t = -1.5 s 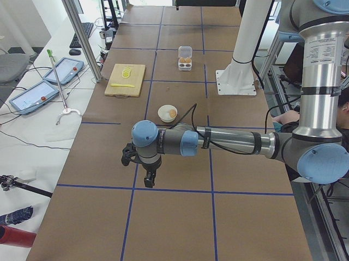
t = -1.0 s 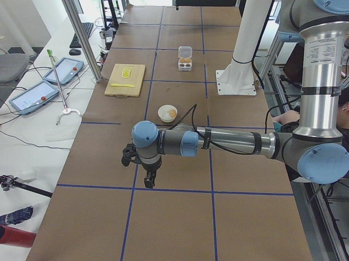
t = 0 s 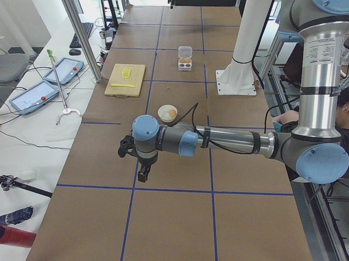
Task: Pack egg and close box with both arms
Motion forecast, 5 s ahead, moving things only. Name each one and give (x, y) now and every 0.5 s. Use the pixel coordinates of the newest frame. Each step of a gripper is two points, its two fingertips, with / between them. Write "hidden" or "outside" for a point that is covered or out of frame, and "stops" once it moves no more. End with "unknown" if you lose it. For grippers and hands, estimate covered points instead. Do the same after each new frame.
robot's left gripper: (144, 178)/(152, 160) (130, 164)/(140, 147) (115, 147)/(130, 134) (119, 137)/(134, 127) (134, 125)/(147, 117) (150, 116)/(162, 109) (159, 113)/(171, 108) (161, 113)/(172, 109) (163, 114)/(174, 109) (163, 115)/(174, 111) (165, 116)/(176, 111)

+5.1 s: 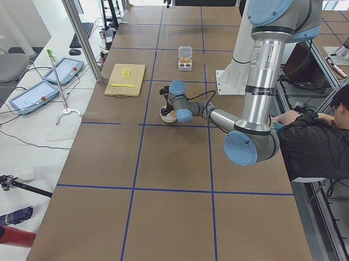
brown egg: (172, 114) (173, 114) (173, 115) (171, 114) (166, 111) (162, 108) (162, 94) (162, 80) (168, 71) (178, 66) (186, 65)
robot's left gripper: (166, 116)/(176, 111) (168, 115)/(177, 111) (168, 116)/(177, 113) (169, 117)/(176, 113) (168, 116)/(174, 113) (157, 108)/(163, 104) (154, 92)/(160, 89) (159, 78)/(165, 75) (166, 65)/(172, 63) (179, 62)/(184, 60) (184, 61)/(189, 60)

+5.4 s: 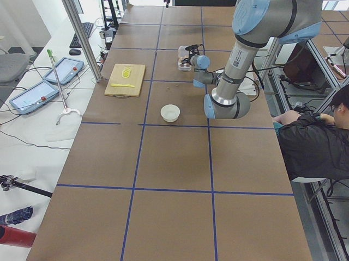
robot's left gripper: (183, 60)/(189, 58) (183, 60)/(189, 58) (183, 61)/(190, 58) (182, 60)/(191, 57) (176, 55)/(186, 51) (167, 56)/(176, 49) (154, 66)/(165, 61) (122, 80)/(136, 77) (108, 129)/(123, 122) (133, 182)/(143, 166) (152, 206)/(159, 186)

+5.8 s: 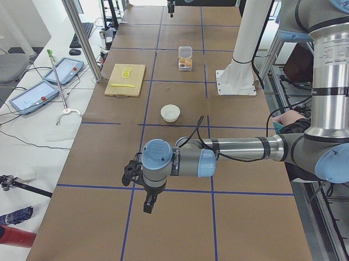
robot's left gripper: (150, 208)/(157, 186) (147, 203)/(155, 182) (146, 201)/(154, 180) (145, 200)/(153, 179) (145, 201)/(153, 180) (146, 202)/(154, 181) (147, 199)/(156, 179) (151, 192)/(158, 173) stops
robot's right gripper: (173, 21)/(171, 17) (183, 37)/(181, 32) (189, 52)/(187, 47) (187, 50)/(185, 48) (182, 46)/(182, 43) (177, 38)/(176, 33) (172, 20)/(169, 16) (176, 11)/(173, 6) (181, 9)/(179, 4) (183, 6)/(182, 2) (184, 6)/(183, 1)

